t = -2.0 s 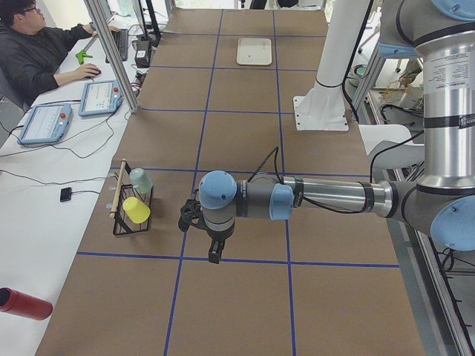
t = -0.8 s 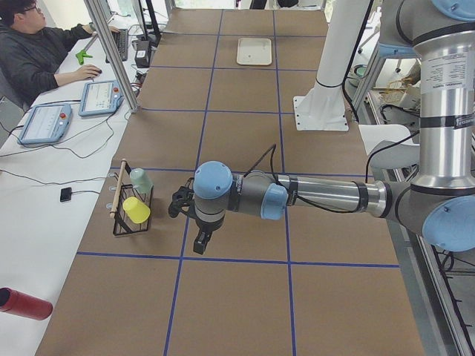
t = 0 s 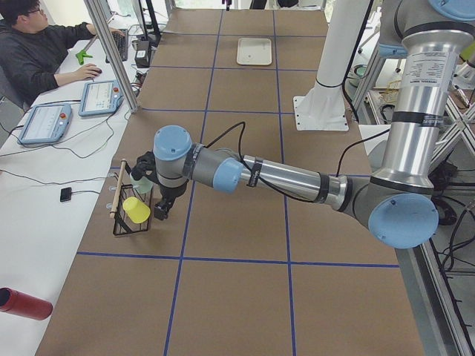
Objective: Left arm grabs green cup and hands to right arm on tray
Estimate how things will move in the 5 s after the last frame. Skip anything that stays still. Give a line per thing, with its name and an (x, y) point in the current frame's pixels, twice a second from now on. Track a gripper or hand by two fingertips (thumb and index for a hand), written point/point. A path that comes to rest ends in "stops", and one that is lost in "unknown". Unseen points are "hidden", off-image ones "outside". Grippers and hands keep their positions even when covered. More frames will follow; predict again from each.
hand on the left: (94, 67)/(101, 70) (94, 67)/(101, 70) (94, 67)/(101, 70) (94, 65)/(101, 70) (93, 63)/(100, 69) (87, 60)/(93, 66) (81, 58)/(85, 62) stops
hand on the right: (116, 33)/(123, 33) (116, 34)/(124, 33) (116, 34)/(124, 33) (105, 36)/(111, 35) (93, 36)/(97, 35) (77, 30)/(78, 27) (61, 24)/(58, 19) (54, 20)/(49, 14) (52, 18)/(46, 12) stops
robot's left gripper: (163, 211)/(178, 189) (157, 180)/(167, 160) (144, 176)/(151, 157) (134, 178)/(141, 160) (134, 180)/(142, 164) (138, 180)/(145, 164) (137, 184)/(145, 167) (137, 184)/(144, 168) (138, 184)/(144, 170) (137, 183)/(143, 171) (134, 180)/(140, 169)
robot's right gripper: (227, 14)/(223, 8) (216, 24)/(212, 18) (209, 29)/(205, 24) (207, 33)/(204, 27) stops

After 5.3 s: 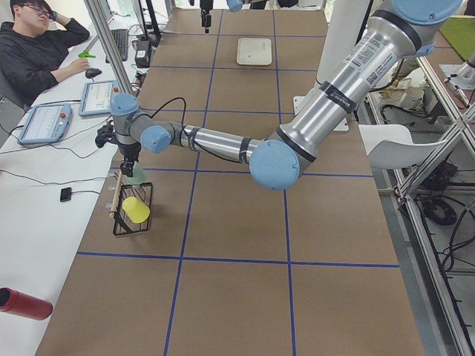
pale green cup: (135, 174) (135, 166) (135, 162) hidden hidden hidden hidden (225, 60) (233, 55) (240, 50) (246, 46)
robot's left gripper: (131, 176)/(136, 164) (128, 169)/(133, 155) (133, 167)/(137, 152) (142, 153)/(143, 137) (161, 130)/(158, 115) (183, 106)/(179, 92) (204, 90)/(198, 76) (225, 71)/(219, 58) (239, 62)/(231, 49) (244, 62)/(236, 49) (246, 60)/(239, 47)
robot's right gripper: (207, 34)/(204, 28) (207, 34)/(204, 28) (207, 35)/(205, 30) (206, 39)/(205, 35) (205, 39)/(206, 39) (206, 33)/(208, 37) (213, 27)/(213, 36) (224, 23)/(224, 38) (236, 24)/(238, 43) (242, 26)/(246, 46) (242, 26)/(246, 46)

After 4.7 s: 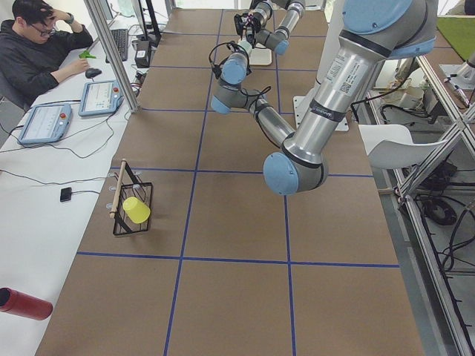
pale green cup: (244, 47) (248, 45) (252, 43) (253, 43) (253, 43) (252, 42) (249, 42) (244, 42) (239, 42) (230, 40) (219, 38)
robot's left gripper: (245, 60)/(237, 48) (249, 59)/(241, 46) (254, 55)/(246, 43) (254, 55)/(246, 43) (254, 55)/(246, 43) (254, 55)/(246, 42) (253, 52)/(244, 33) (251, 52)/(242, 33) (249, 55)/(240, 36) (240, 60)/(231, 40) (226, 85)/(222, 64)
robot's right gripper: (242, 26)/(246, 47) (242, 26)/(245, 46) (242, 27)/(246, 47) (243, 30)/(247, 47) (244, 37)/(245, 43) (245, 38)/(245, 42) (245, 40)/(245, 42) (245, 37)/(246, 39) (240, 31)/(240, 32) (221, 35)/(221, 36) (208, 43)/(209, 44)

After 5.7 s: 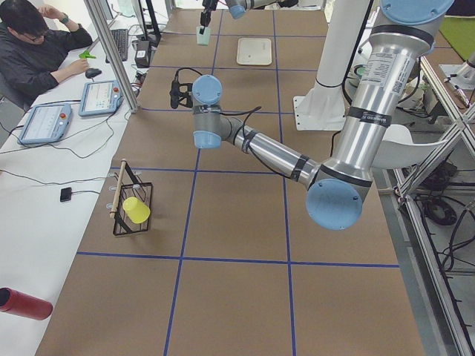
pale green cup: (203, 36) (202, 30) (213, 29) (226, 30) (237, 32) (244, 37) (246, 40) (248, 44) stops
hand on the left: (84, 59)/(88, 63) (81, 59)/(87, 61) (78, 57)/(84, 61) stops
hand on the right: (44, 16)/(36, 10) (70, 52)/(68, 51) (73, 56)/(73, 57) stops
robot's left gripper: (197, 115)/(199, 92) (176, 151)/(184, 129) (173, 211)/(189, 193) (194, 256)/(210, 236) (202, 262)/(216, 241) (204, 260)/(217, 238) stops
robot's right gripper: (201, 35)/(202, 35) (201, 30)/(201, 30) (208, 30)/(208, 30) (225, 31)/(225, 31) (238, 34)/(238, 34) (245, 40)/(245, 40) (248, 46)/(248, 46) (249, 46)/(249, 46) (249, 49)/(248, 44) (246, 44)/(244, 36) (238, 30)/(234, 22)

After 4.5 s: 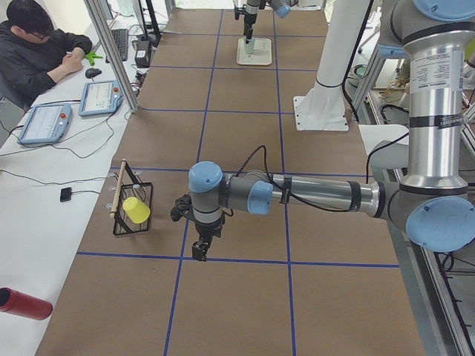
robot's left gripper: (203, 259)/(217, 237) (206, 259)/(218, 237) (209, 258)/(218, 233) (211, 266)/(219, 238) (214, 266)/(218, 237) (221, 271)/(224, 241) (226, 274)/(229, 245) (224, 271)/(228, 243) stops
robot's right gripper: (247, 44)/(245, 37) (238, 32)/(235, 23) (231, 17)/(228, 10) (229, 8)/(227, 1) (233, 7)/outside (236, 7)/(234, 0) stops

